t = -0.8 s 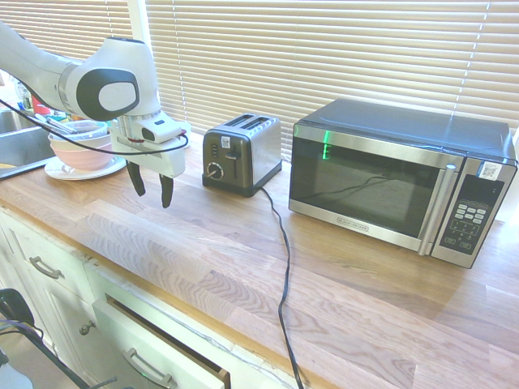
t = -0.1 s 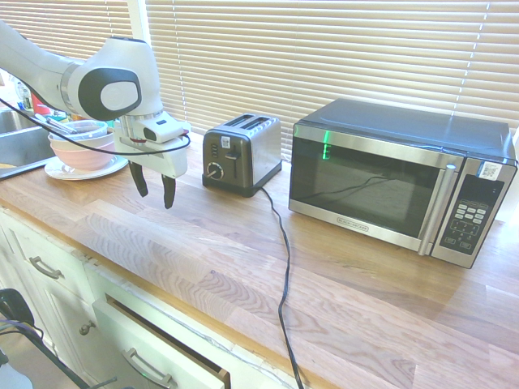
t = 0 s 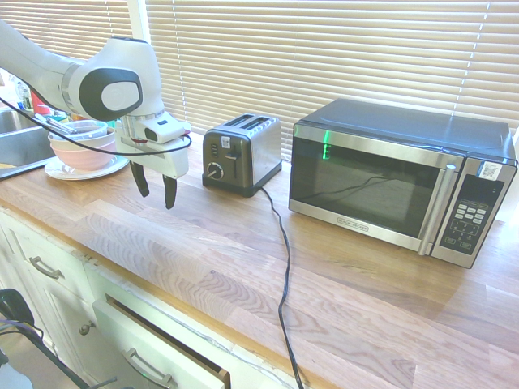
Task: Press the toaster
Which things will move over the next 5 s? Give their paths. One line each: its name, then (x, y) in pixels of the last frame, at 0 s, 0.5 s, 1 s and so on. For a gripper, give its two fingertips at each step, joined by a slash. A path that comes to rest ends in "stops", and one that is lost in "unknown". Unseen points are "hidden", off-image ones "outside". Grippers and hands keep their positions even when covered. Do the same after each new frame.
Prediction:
black toaster lever: (231, 156) (231, 156) (231, 156) (231, 156) (231, 156) (231, 156) (231, 156) (231, 156) (233, 157) (233, 163) (233, 169)
gripper: (169, 204)/(146, 192) (203, 181)/(181, 170) (228, 155)/(205, 145) (233, 142)/(210, 133) (233, 142)/(211, 133) (230, 140)/(215, 134) (230, 141)/(227, 140) (231, 145)/(231, 145) (235, 150)/(235, 150) (235, 164)/(235, 164) (234, 167)/(234, 167)

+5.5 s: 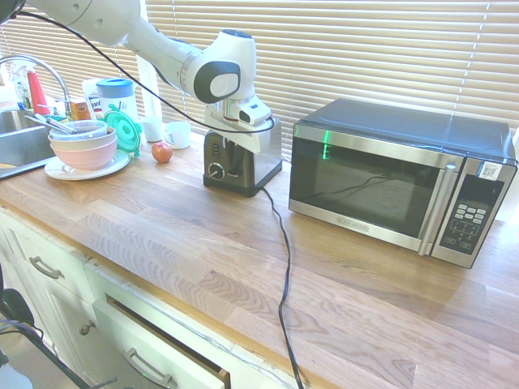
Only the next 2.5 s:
gripper: (234, 167)/(234, 167) (239, 160)/(239, 160) (209, 157)/(209, 157) (172, 153)/(172, 153) (166, 161)/(166, 161) (166, 163)/(164, 162)

